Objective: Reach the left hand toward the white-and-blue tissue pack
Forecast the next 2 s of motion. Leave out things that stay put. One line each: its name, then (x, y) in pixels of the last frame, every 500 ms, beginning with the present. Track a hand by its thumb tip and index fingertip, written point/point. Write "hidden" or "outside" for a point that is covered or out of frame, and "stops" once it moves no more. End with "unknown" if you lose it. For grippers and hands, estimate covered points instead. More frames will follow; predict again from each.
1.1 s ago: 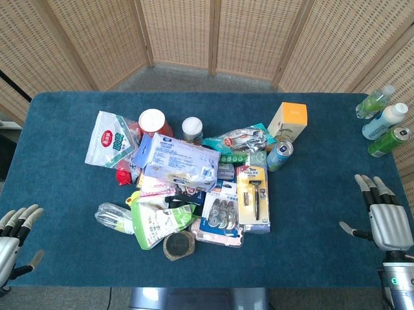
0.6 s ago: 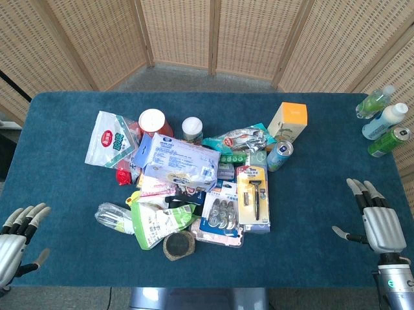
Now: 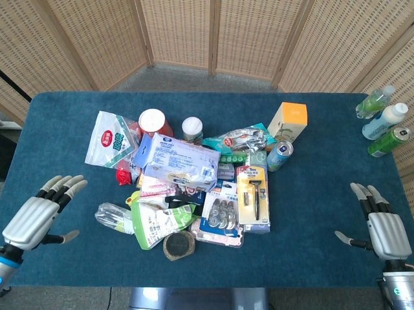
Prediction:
white-and-blue tissue pack: (179, 161) (179, 161) (179, 161) (184, 161) (177, 151)
left robot hand: (78, 232)/(87, 182) (113, 200)/(120, 150) (148, 178)/(157, 132) (171, 172)/(179, 134) (165, 166)/(170, 129)
right robot hand: (335, 232)/(352, 183) (344, 235)/(364, 187) (352, 237)/(376, 188) stops

